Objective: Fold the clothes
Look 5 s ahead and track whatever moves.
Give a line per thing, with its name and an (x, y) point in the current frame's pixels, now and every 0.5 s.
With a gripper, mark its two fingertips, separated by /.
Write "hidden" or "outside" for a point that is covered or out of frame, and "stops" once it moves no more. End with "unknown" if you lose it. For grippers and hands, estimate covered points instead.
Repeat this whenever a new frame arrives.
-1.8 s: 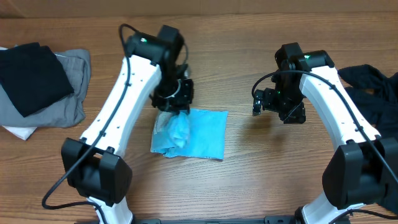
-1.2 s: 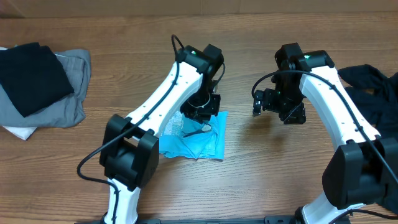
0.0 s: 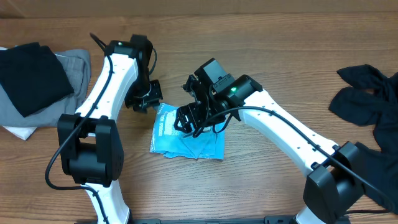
light blue t-shirt: (188, 133) (188, 133) (188, 134) (189, 134) (189, 134) (201, 128) (210, 123) (210, 123) (210, 124) (211, 125) (223, 113)
robot's left gripper: (148, 113)/(156, 111) (152, 121)/(161, 118) (152, 121)/(162, 118) (152, 121)/(162, 117) (154, 121)/(164, 118) (154, 121)/(164, 118) (158, 103)/(169, 100) (179, 78)/(195, 77) (179, 87)/(195, 87) (168, 117)/(182, 117) (164, 137)/(174, 136)
robot's right gripper: (176, 128)/(198, 121) (180, 141)/(204, 136) (206, 153)/(231, 150) (199, 131)/(227, 125) (201, 120)/(225, 113) (250, 107)/(277, 113) (247, 115)/(277, 118) (230, 122)/(261, 126) (206, 142)/(235, 143) (219, 143)/(246, 143) (241, 127)/(269, 126)

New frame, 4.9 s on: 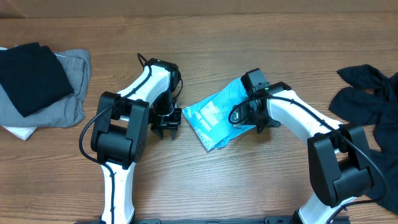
light blue t-shirt: (223, 113) (223, 113) (223, 113) (223, 110) (224, 108) (224, 108) (224, 108) (216, 105) (175, 93) (134, 80) (81, 76)
robot's left gripper: (163, 138)/(173, 138) (176, 80)/(191, 80) (188, 97)/(202, 96) (183, 121)/(193, 120) (179, 133)/(189, 132) (182, 79)/(208, 83) (207, 75)/(226, 81) (225, 87)/(231, 88) (221, 82)/(222, 82) (154, 45)/(156, 45) (66, 50)/(68, 49)
robot's right gripper: (238, 122)/(266, 122) (246, 115)/(276, 119) (250, 132)/(273, 139) (253, 113)/(274, 121) (243, 110)/(265, 111) (267, 104)/(296, 113) (272, 114)/(302, 123) stops

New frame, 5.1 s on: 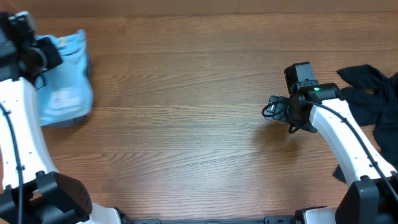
light blue t-shirt: (61, 78) (45, 75) (34, 73) (34, 77) (33, 79) stops
robot's left gripper: (46, 55)/(50, 53) (15, 53)/(18, 51) (4, 45)/(8, 43) (3, 55)/(11, 50) outside outside/(16, 16) (107, 93)/(140, 90) (102, 107)/(137, 104) (71, 119)/(116, 116) (73, 134)/(116, 129) (74, 135)/(117, 131)
robot's right gripper: (272, 114)/(302, 123) (272, 115)/(302, 123) (272, 115)/(302, 124) (272, 115)/(302, 124) (272, 115)/(302, 124) (265, 106)/(293, 116) (256, 88)/(283, 95) (271, 92)/(303, 98) (297, 108)/(330, 120) (297, 113)/(329, 126) (295, 113)/(327, 126)

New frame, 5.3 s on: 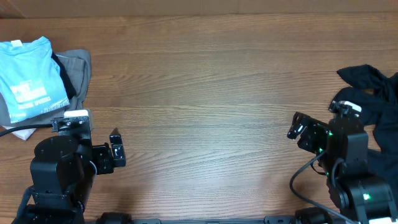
robot's left gripper: (74, 135)/(116, 131) (74, 137)/(117, 132) (74, 138)/(117, 133) (74, 138)/(117, 133) (74, 138)/(117, 133) (74, 138)/(117, 133) (82, 162)/(121, 157) (95, 144)/(131, 142) (112, 126)/(146, 131) (117, 129)/(150, 136) (117, 129)/(150, 136)
robot's right gripper: (296, 115)/(328, 128) (292, 119)/(324, 122) (281, 127)/(313, 125) stops

